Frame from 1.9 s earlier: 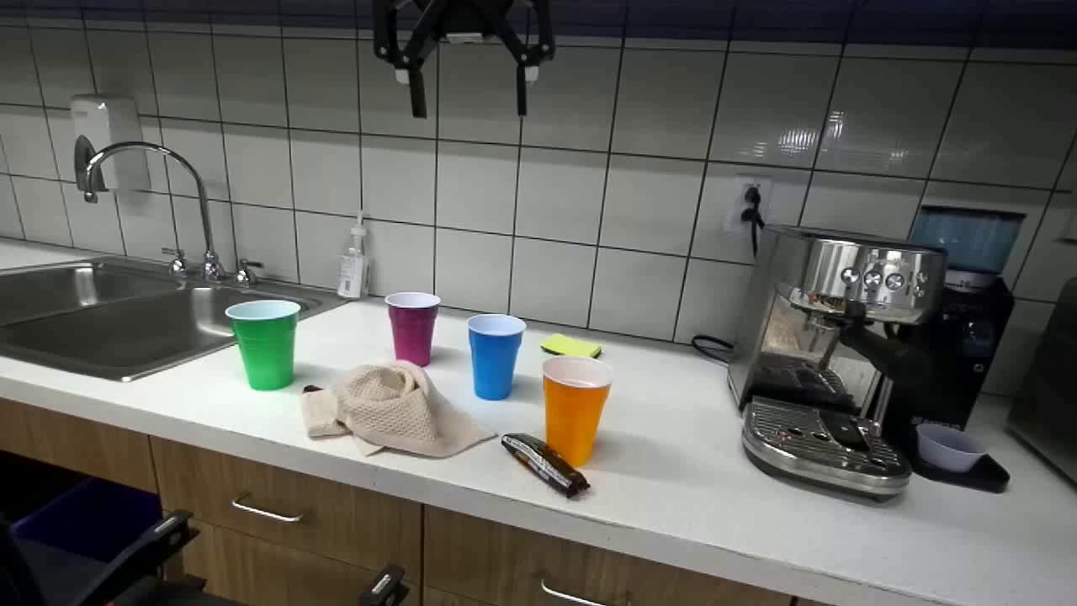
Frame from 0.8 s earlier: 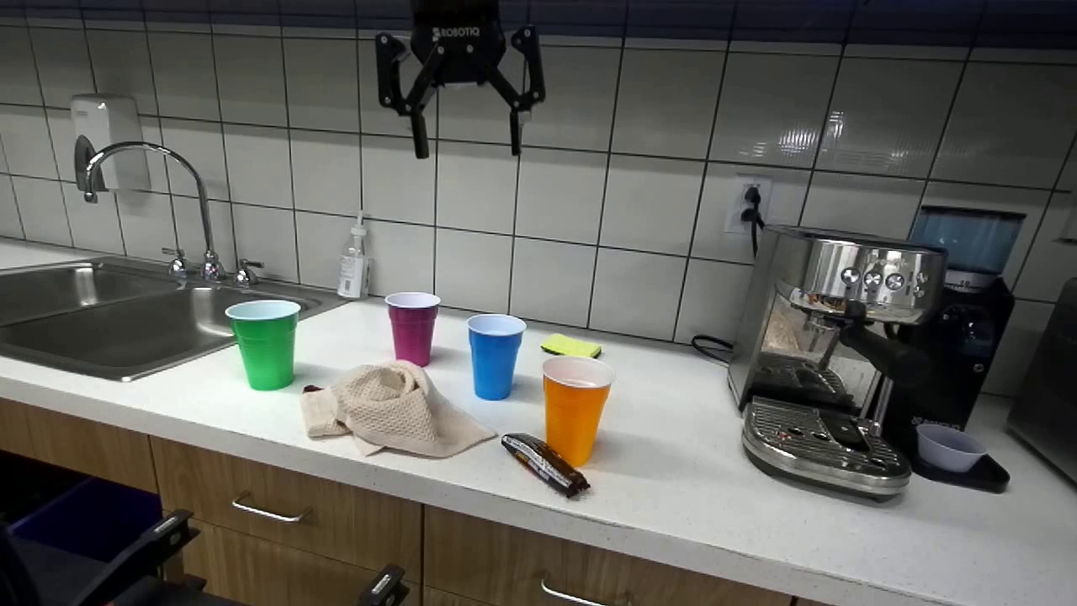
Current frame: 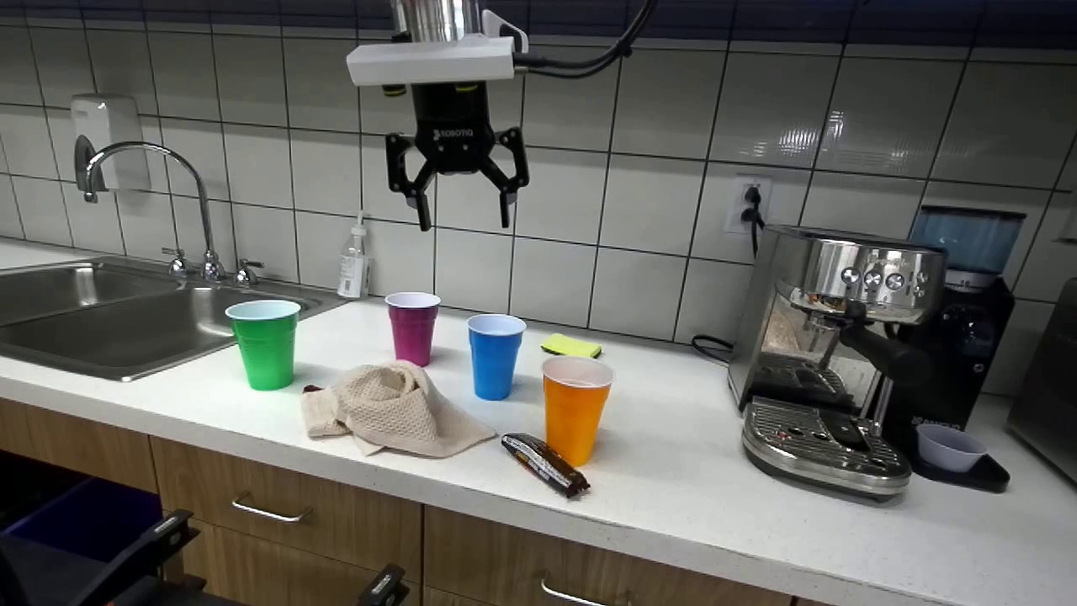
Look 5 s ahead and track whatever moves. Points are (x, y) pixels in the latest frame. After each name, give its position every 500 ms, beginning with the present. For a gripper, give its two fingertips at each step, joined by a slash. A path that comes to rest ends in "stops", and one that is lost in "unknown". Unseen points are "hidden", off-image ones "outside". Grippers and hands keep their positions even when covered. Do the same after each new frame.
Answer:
blue plastic cup: (495, 355) (495, 355) (495, 355) (495, 355) (495, 355) (495, 355) (495, 355) (495, 355) (496, 355) (498, 347) (510, 319)
gripper: (504, 225)/(430, 230) (502, 242)/(434, 246) (502, 257)/(437, 261) (503, 279)/(441, 280) (497, 295)/(438, 295) (497, 311)/(439, 312) (497, 325)/(440, 325) (494, 333)/(447, 333) (479, 336)/(466, 336) (476, 330)/(473, 330) (488, 301)/(486, 301)

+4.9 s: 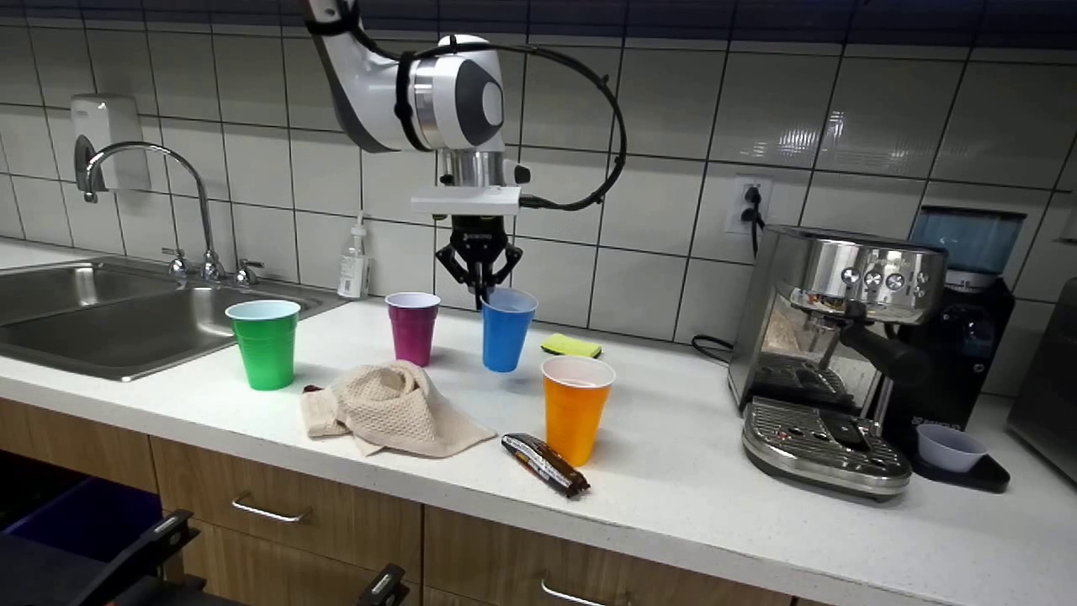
blue plastic cup: (507, 327) (519, 297) (529, 275) (537, 267) (546, 271) (561, 284) (574, 298) (582, 308) (585, 316) (583, 328) (582, 339)
gripper: (484, 309)/(482, 309) (498, 277)/(495, 277) (505, 254)/(502, 254) (512, 243)/(509, 243) (518, 243)/(515, 243) (532, 254)/(528, 254) (548, 268)/(545, 268) (550, 282)/(547, 282) (559, 285)/(556, 285) (561, 296)/(558, 297) (557, 305)/(554, 305)

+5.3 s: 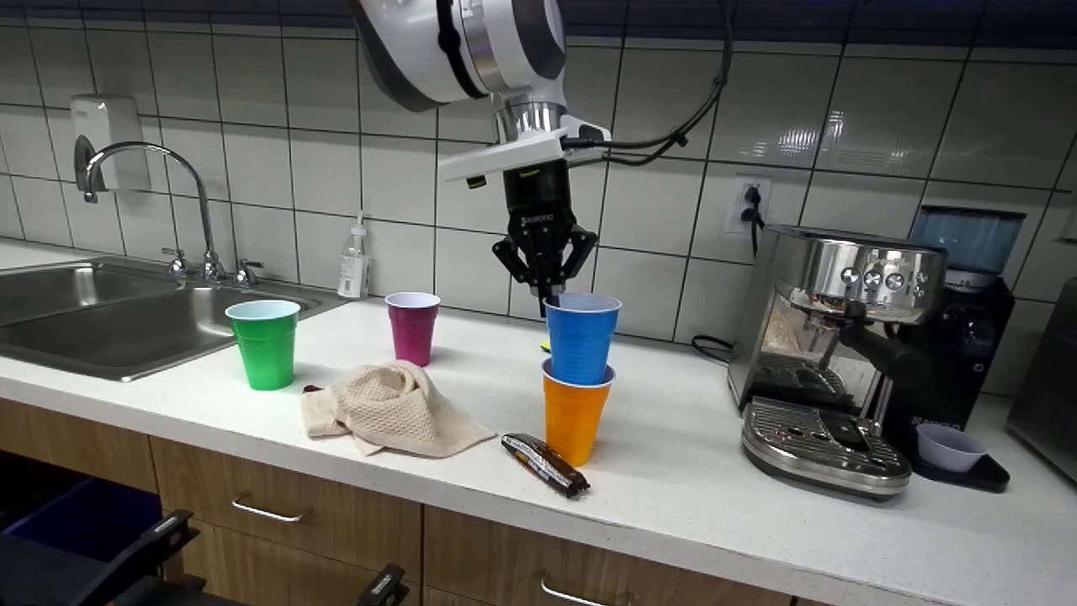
blue plastic cup: (581, 347) (581, 358) (576, 395) stops
gripper: (553, 318)/(550, 318) (553, 329)/(550, 329) (559, 332)/(546, 332) (574, 321)/(525, 322) (566, 303)/(504, 304) (549, 286)/(489, 288) (531, 271)/(474, 274) (521, 267)/(465, 268) (499, 266)/(445, 263) (478, 269)/(423, 265) (469, 284)/(416, 280)

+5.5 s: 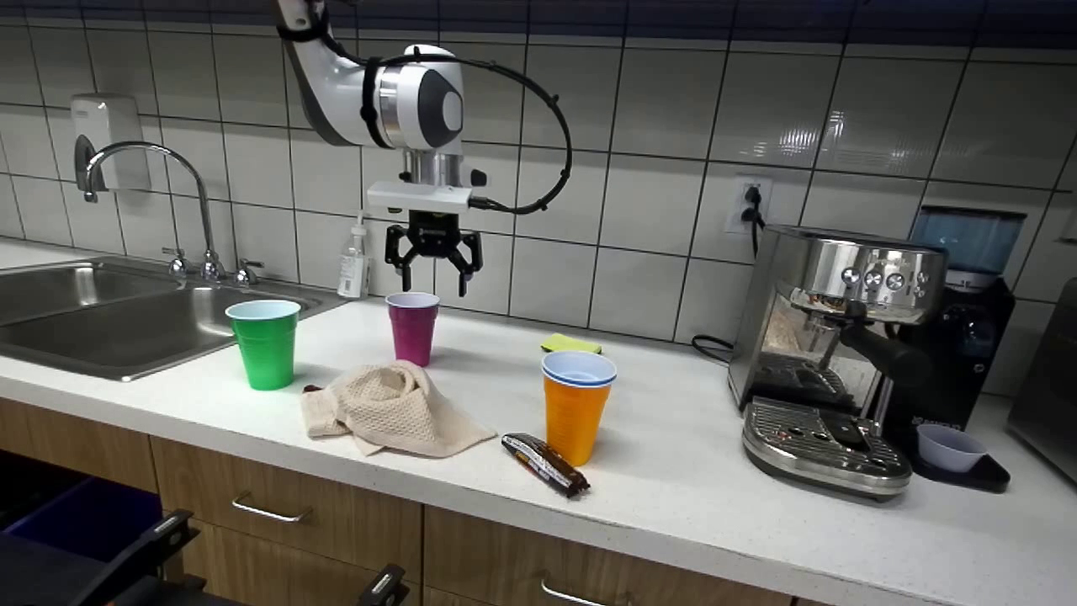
purple plastic cup: (412, 328) (412, 328) (412, 328) (412, 328) (418, 322) (427, 306) (438, 284) (452, 269) (471, 266) (496, 267) (522, 267)
gripper: (461, 295)/(409, 292) (461, 307)/(410, 303) (454, 318)/(420, 315) (441, 319)/(435, 319) (440, 313)/(438, 313) (450, 292)/(447, 291) (462, 270)/(460, 270) (476, 253)/(474, 253) (496, 251)/(493, 250) (516, 248)/(513, 248) (543, 248)/(540, 248)

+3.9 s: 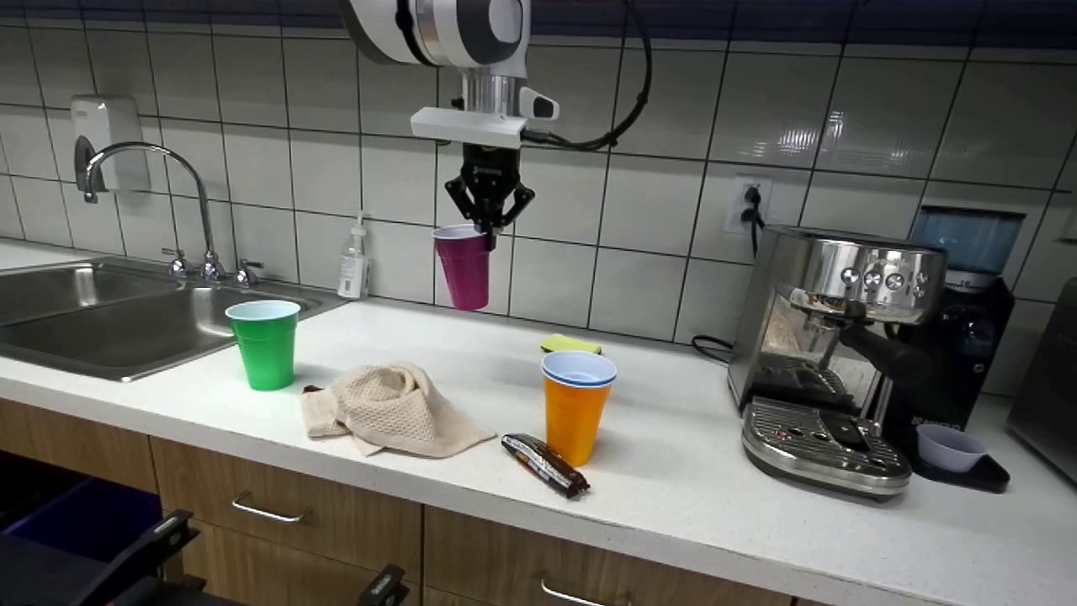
purple plastic cup: (465, 266) (490, 267) (515, 267) (540, 268) (557, 278) (569, 294) (573, 308) (575, 316) (576, 323) (580, 329) (581, 337)
gripper: (490, 250)/(488, 250) (510, 249)/(507, 249) (536, 248)/(533, 248) (567, 247)/(565, 246) (587, 256)/(584, 256) (599, 274)/(596, 273) (605, 286)/(602, 285) (605, 292)/(602, 292) (603, 303)/(600, 302) (612, 306)/(609, 305) (609, 317)/(606, 316)

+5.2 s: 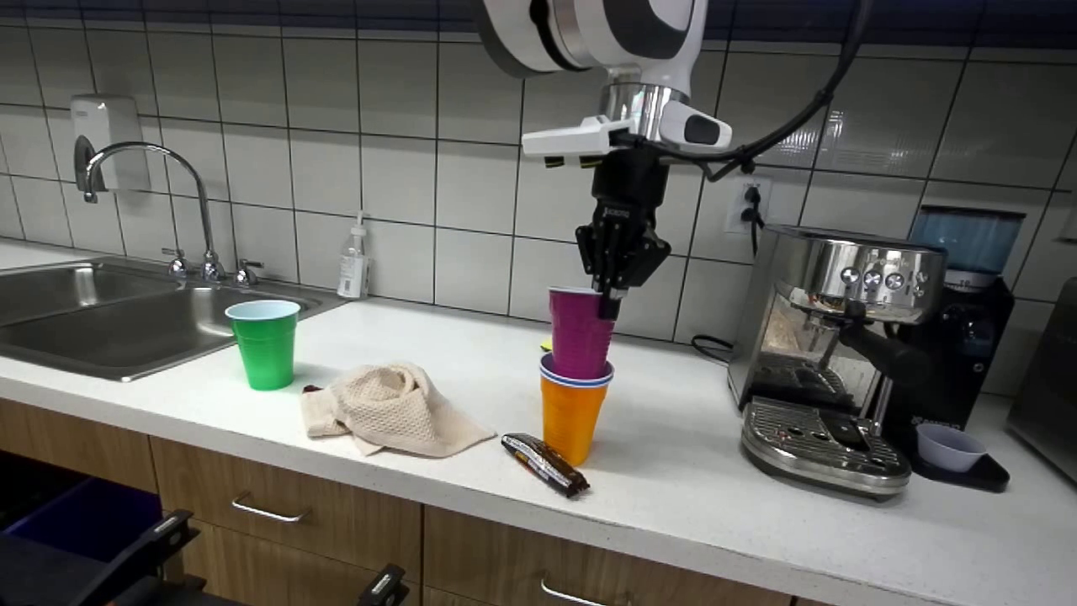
purple plastic cup: (581, 342) (578, 367) (576, 392) stops
gripper: (608, 321)/(606, 320) (611, 325)/(603, 322) (628, 320)/(590, 305) (604, 295)/(553, 278) (544, 273)/(493, 258) (486, 258)/(433, 245) (433, 240)/(377, 228) (393, 230)/(333, 218) (339, 222)/(274, 209) (319, 229)/(253, 218) (315, 255)/(252, 249)

